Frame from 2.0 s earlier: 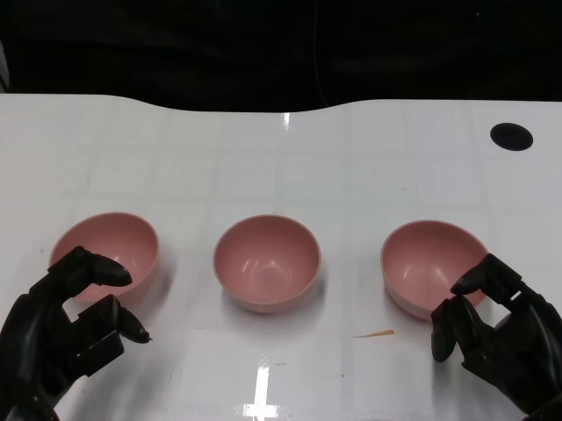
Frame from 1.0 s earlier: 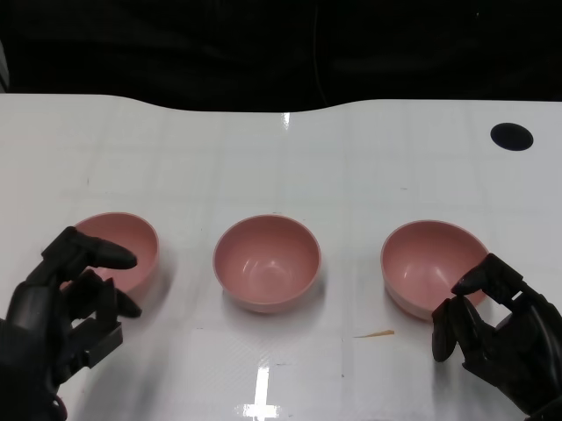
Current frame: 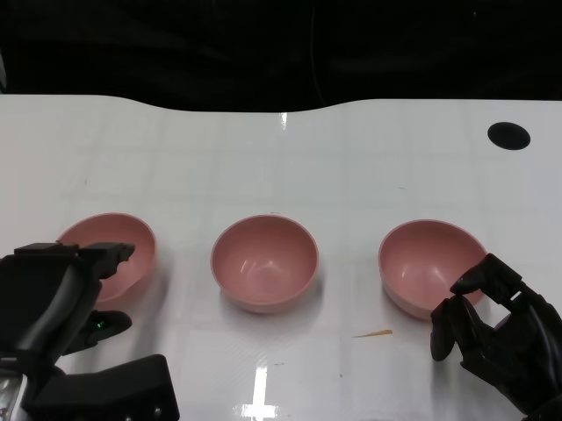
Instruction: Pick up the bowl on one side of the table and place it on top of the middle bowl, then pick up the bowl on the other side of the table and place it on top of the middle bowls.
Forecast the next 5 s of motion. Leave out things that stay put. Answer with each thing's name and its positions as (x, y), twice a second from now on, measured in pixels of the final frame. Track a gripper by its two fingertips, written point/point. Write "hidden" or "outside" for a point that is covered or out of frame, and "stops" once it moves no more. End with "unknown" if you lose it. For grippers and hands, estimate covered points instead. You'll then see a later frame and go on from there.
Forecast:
pink bowl: (105, 260) (102, 256) (94, 248) (94, 242) (117, 229) (166, 221) (220, 216) (253, 220) (254, 238) (267, 241) (265, 239)
left gripper: (130, 321)/(133, 249) (128, 319)/(132, 252) (126, 308)/(126, 249) (128, 292)/(127, 243) (144, 277)/(146, 231) (183, 275)/(189, 231) (226, 275)/(237, 235) (253, 281)/(266, 242) (254, 295)/(268, 256) (266, 297)/(280, 261) (268, 296)/(285, 255)
right gripper: (437, 359)/(451, 290) (436, 358)/(449, 290) (434, 359)/(447, 290) (433, 358)/(446, 290) (432, 359)/(445, 291) (430, 359)/(443, 291) stops

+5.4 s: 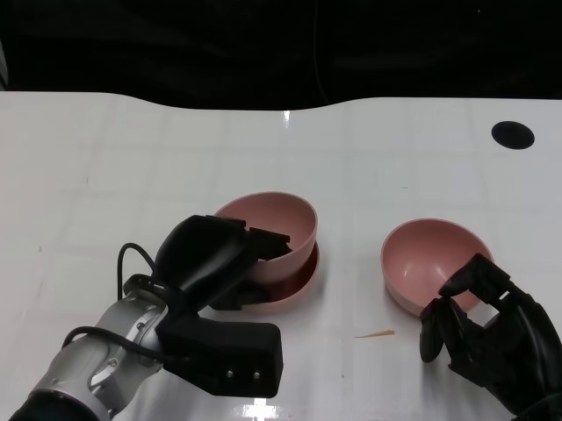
pink bowl: (264, 238) (264, 260) (264, 260) (264, 257) stops
left gripper: (269, 296)/(289, 251) (285, 313)/(299, 227) (287, 314)/(299, 224) (290, 308)/(305, 219) (293, 302)/(310, 215) (270, 305)/(287, 229) (211, 323)/(222, 269) (164, 350)/(170, 306) (149, 375)/(151, 324) (150, 372)/(155, 322) (151, 366)/(158, 317)
right gripper: (427, 360)/(440, 293) (427, 360)/(440, 293) (427, 360)/(440, 294) (427, 361)/(440, 294) (427, 361)/(440, 294) (427, 361)/(440, 293) (428, 360)/(441, 293) (430, 354)/(439, 295) (424, 330)/(416, 286) (409, 321)/(385, 263) (405, 344)/(388, 257)

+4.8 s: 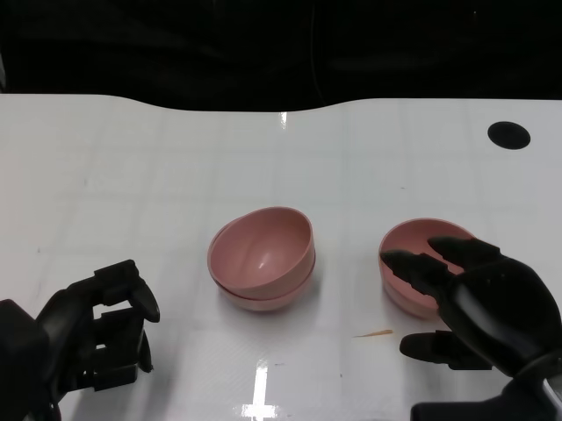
pink bowl: (435, 268) (435, 268) (442, 255) (430, 241) (428, 218) (404, 173) (351, 169) (293, 176) (264, 205) (268, 211) (272, 217)
left gripper: (149, 370)/(157, 320) (154, 360)/(158, 311) (153, 358)/(157, 309) (154, 355)/(158, 307) (156, 355)/(161, 305) (162, 352)/(166, 302) (166, 351)/(170, 300) stops
right gripper: (401, 346)/(381, 255) (411, 340)/(399, 259) (418, 310)/(402, 257) (409, 300)/(405, 269) (409, 280)/(406, 249) (404, 240)/(396, 210) (368, 237)/(353, 210) (325, 245)/(303, 219) (300, 268)/(278, 246) (302, 274)/(280, 250) (304, 279)/(282, 254)

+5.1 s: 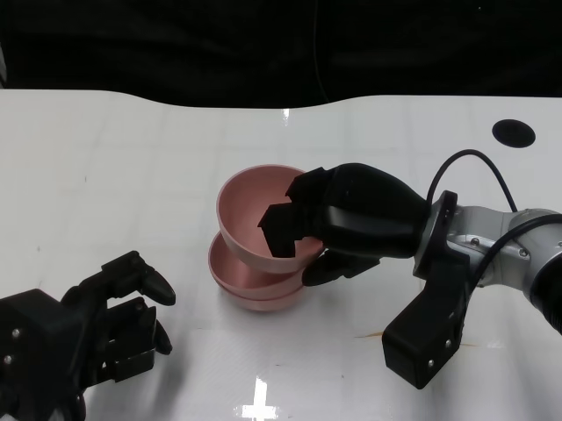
pink bowl: (273, 218) (269, 218) (256, 220) (267, 226) (264, 230) (262, 234) (260, 238) stops
left gripper: (169, 353)/(173, 303) (169, 353)/(173, 303) (176, 352)/(180, 303) (175, 354)/(179, 305) (176, 354)/(180, 306) (177, 354)/(181, 306) (178, 354)/(182, 306) (179, 353)/(183, 307) (177, 352)/(181, 305) (169, 351)/(172, 304) (159, 347)/(154, 297)
right gripper: (304, 280)/(283, 254) (300, 279)/(279, 254) (290, 281)/(268, 257) (298, 284)/(275, 261) (296, 287)/(271, 263) (293, 290)/(267, 266) (291, 292)/(255, 256) (296, 286)/(231, 208) (342, 259)/(291, 198) (433, 282)/(407, 270) (435, 340)/(443, 299)

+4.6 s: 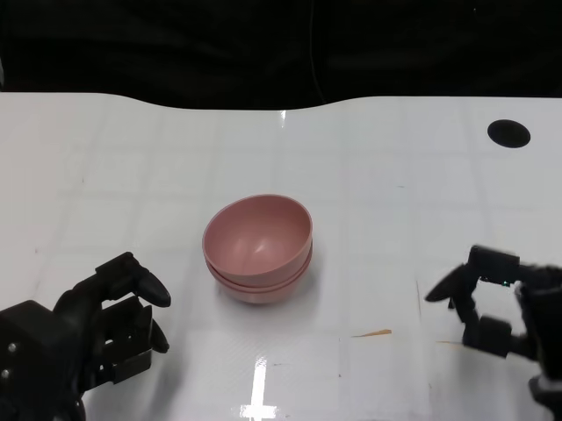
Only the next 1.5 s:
left gripper: (166, 351)/(169, 304) (157, 346)/(150, 296) (154, 345)/(142, 295) (156, 344)/(142, 293)
right gripper: (451, 306)/(427, 299) (431, 348)/(447, 299) (437, 357)/(457, 301) (434, 358)/(454, 300)

